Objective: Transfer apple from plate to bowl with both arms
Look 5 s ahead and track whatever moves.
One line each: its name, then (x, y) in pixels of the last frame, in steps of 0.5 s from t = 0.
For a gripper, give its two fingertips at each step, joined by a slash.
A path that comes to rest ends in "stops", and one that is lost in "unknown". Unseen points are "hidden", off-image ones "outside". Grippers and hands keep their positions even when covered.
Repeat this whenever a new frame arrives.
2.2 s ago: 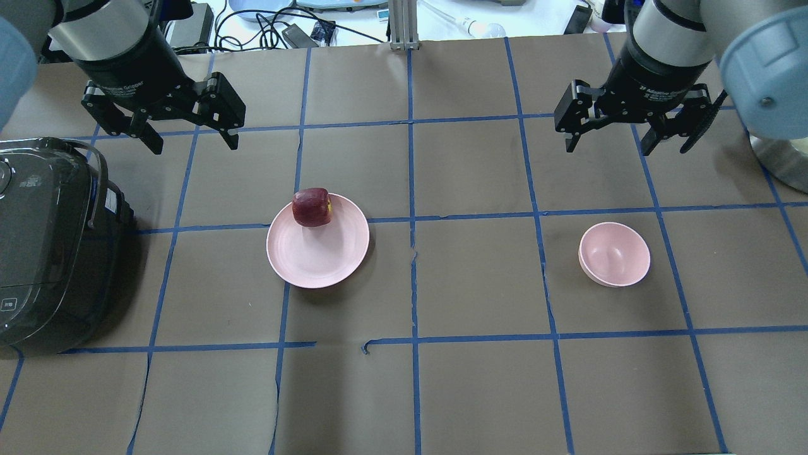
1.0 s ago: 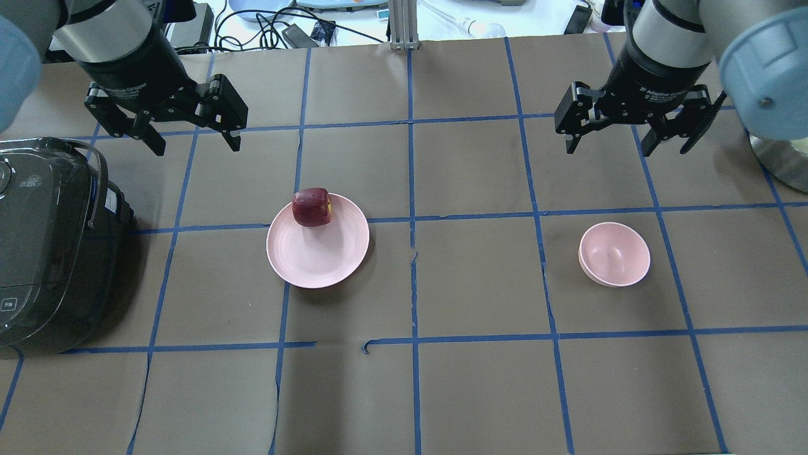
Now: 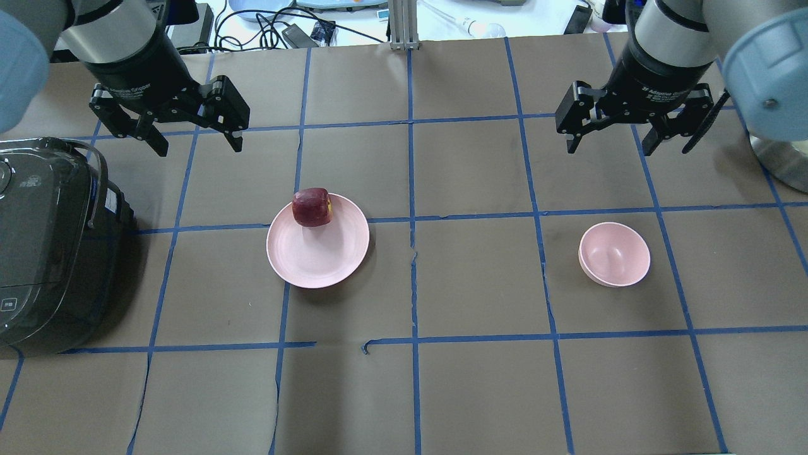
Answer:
red apple: (312, 207) (312, 207) (312, 207) (312, 207) (312, 207) (312, 207) (312, 207) (312, 207) (311, 198) (311, 188) (317, 182)
small pink bowl: (614, 254) (614, 254) (614, 254) (614, 254) (614, 254) (614, 254) (614, 254) (606, 258) (576, 251) (531, 252) (495, 256)
robot's left gripper: (170, 152)/(237, 146) (172, 150)/(239, 144) (199, 146)/(262, 140) (261, 172)/(312, 168) (282, 189)/(326, 186) (289, 195)/(332, 192) (292, 202)/(335, 200) (293, 204)/(335, 202) (297, 196)/(331, 194) (292, 181)/(327, 179) (300, 176)/(336, 175)
robot's right gripper: (573, 147)/(643, 150) (573, 147)/(642, 150) (571, 149)/(637, 147) (599, 175)/(653, 165) (629, 210)/(677, 204) (618, 234)/(662, 230) (612, 260)/(647, 257) (627, 262)/(633, 262) (609, 257)/(611, 257) (540, 257)/(542, 257) (521, 264)/(523, 264)

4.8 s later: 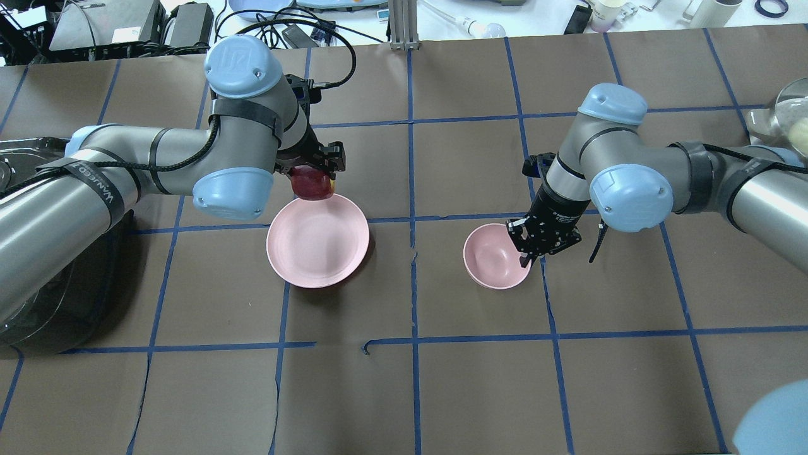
red apple: (312, 182) (330, 184) (363, 186) (416, 197) (465, 221) hidden hidden (491, 264) stops
robot's left gripper: (297, 176)/(332, 175) (315, 177)/(351, 176) (344, 179)/(381, 174) (402, 192)/(440, 184) (446, 217)/(484, 212) (468, 238)/(506, 233) (469, 243)/(505, 239) (464, 247)/(510, 243) (444, 225)/(494, 223) (342, 181)/(396, 178) (218, 138)/(279, 134)
robot's right gripper: (525, 263)/(527, 263) (519, 263)/(522, 264) (521, 220)/(564, 223) (581, 141)/(637, 144) (621, 112)/(685, 117) (626, 121)/(690, 127) (632, 125)/(697, 129) (637, 124)/(704, 127) (638, 117)/(705, 121) (602, 123)/(670, 122) (583, 136)/(651, 132)

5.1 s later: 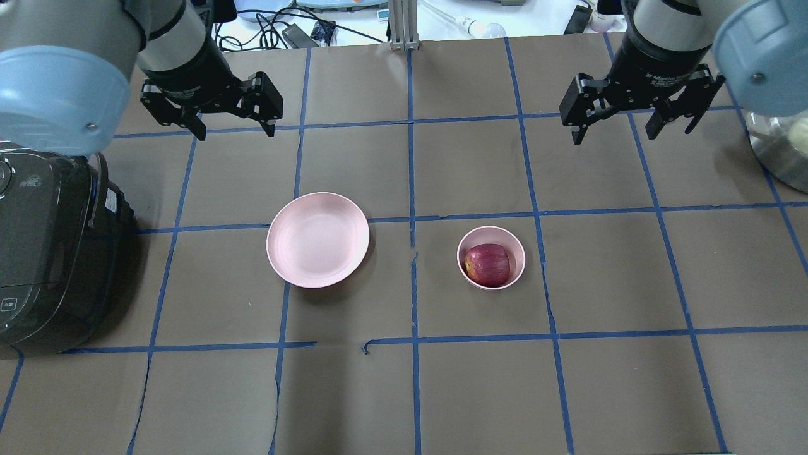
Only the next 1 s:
robot's left gripper: (205, 134)/(268, 129) (172, 123)/(237, 117) (164, 140)/(231, 134)

